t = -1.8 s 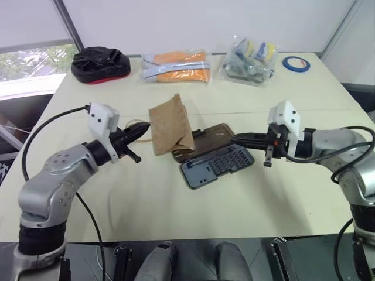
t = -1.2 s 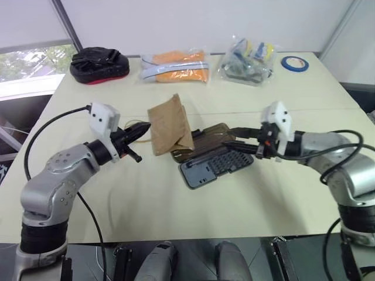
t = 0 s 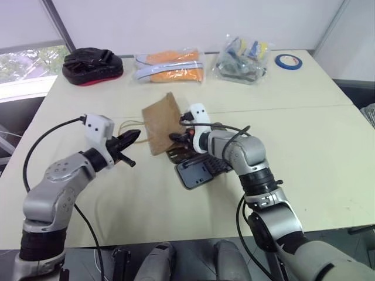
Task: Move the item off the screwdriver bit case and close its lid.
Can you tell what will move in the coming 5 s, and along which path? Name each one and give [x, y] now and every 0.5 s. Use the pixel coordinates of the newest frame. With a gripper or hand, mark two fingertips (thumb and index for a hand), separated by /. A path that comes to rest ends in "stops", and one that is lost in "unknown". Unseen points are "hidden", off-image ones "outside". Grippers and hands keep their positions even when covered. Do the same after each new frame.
brown paper bag: [163, 125] [226, 116] [305, 107] [334, 137] [322, 134] [325, 135] stops
screwdriver bit case with tinted lid: [206, 155] [206, 155] [206, 155] [206, 155] [206, 155] [206, 155] [206, 155] [206, 155] [214, 159] [214, 159] [208, 164]
left gripper: [140, 130]/[141, 132] [144, 130]/[144, 132] [148, 129]/[149, 131] [153, 129]/[154, 131] stops
right gripper: [169, 136]/[172, 139] [229, 125]/[232, 128] [302, 114]/[305, 116] [331, 139]/[334, 140] [311, 107]/[352, 109] [240, 84]/[255, 72] [224, 121]/[237, 111] [217, 133]/[227, 124] [221, 134]/[224, 134] [227, 135]/[229, 136] [225, 140]/[227, 141]

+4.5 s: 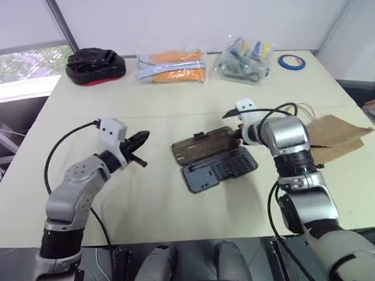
screwdriver bit case with tinted lid: [214, 159] [208, 164] [212, 171] [214, 182] [214, 180] [213, 175] [212, 171] stops
left gripper: [149, 131]/[150, 133] [151, 129]/[152, 131] [151, 129]/[152, 131] [151, 129]/[152, 131] [152, 128]/[153, 130] [153, 127]/[154, 129] [155, 126]/[155, 128] [172, 134]/[172, 136] [185, 152]/[186, 153] [189, 179]/[189, 181] [191, 184]/[191, 187]
right gripper: [227, 135]/[229, 136] [225, 140]/[227, 141] [233, 148]/[234, 145] [237, 155]/[236, 150] [238, 155]/[235, 148] [238, 155]/[236, 148] [237, 153]/[240, 143] [224, 134]/[233, 120] [213, 120]/[227, 106] [211, 108]/[231, 99] [218, 128]/[232, 112]

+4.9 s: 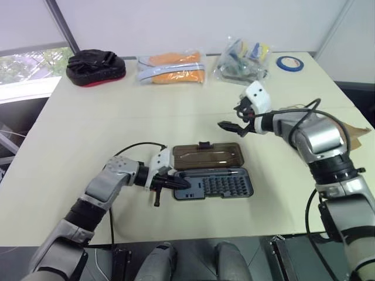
screwdriver bit case with tinted lid: [212, 171] [212, 171] [212, 171] [212, 171] [210, 170] [205, 168] [201, 166] [199, 166] [197, 164] [197, 165] [199, 170]
left gripper: [191, 184]/[190, 187] [192, 183]/[192, 186] [192, 183]/[192, 186] [193, 183]/[193, 185] [192, 179]/[192, 181] [188, 172]/[188, 174] [183, 157]/[183, 159] [167, 115]/[167, 117] [165, 132]/[166, 136] [171, 141]/[172, 144] [175, 150]/[176, 152]
right gripper: [217, 124]/[234, 108] [218, 147]/[224, 128] [217, 148]/[223, 132] [217, 150]/[220, 138] [215, 151]/[216, 143] [213, 148]/[213, 143] [217, 143]/[214, 139] [215, 140]/[212, 136] [212, 139]/[209, 134] [212, 147]/[216, 126] [224, 157]/[230, 128]
human hand: outside outside outside outside outside outside [359, 100]/[352, 99] [359, 101]/[354, 102] [359, 106]/[354, 108] [361, 110]/[357, 112] [365, 110]/[361, 113]

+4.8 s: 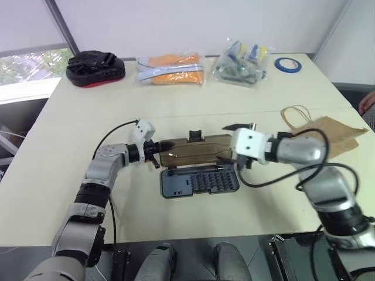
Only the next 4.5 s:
screwdriver bit case with tinted lid: [199, 166] [201, 176] stops
left gripper: [174, 143]/[175, 145] [177, 160]/[177, 163] [183, 169]/[184, 173] [186, 172]/[186, 175] [189, 152]/[189, 154] [196, 150]/[196, 152] [201, 157]/[201, 159] [206, 161]/[205, 163] stops
right gripper: [216, 157]/[222, 129] [236, 158]/[242, 128] [231, 165]/[236, 135] [218, 182]/[220, 152] [207, 183]/[207, 173] [199, 195]/[198, 190] [197, 198]/[196, 193] [200, 198]/[198, 194] [208, 201]/[207, 197] [216, 203]/[216, 200]
human hand: [364, 111]/[360, 114] [365, 110]/[361, 113] [366, 110]/[362, 113] [366, 110]/[362, 113] [367, 110]/[363, 113] [369, 110]/[365, 113] [370, 110]/[366, 113] [372, 111]/[368, 114] outside outside

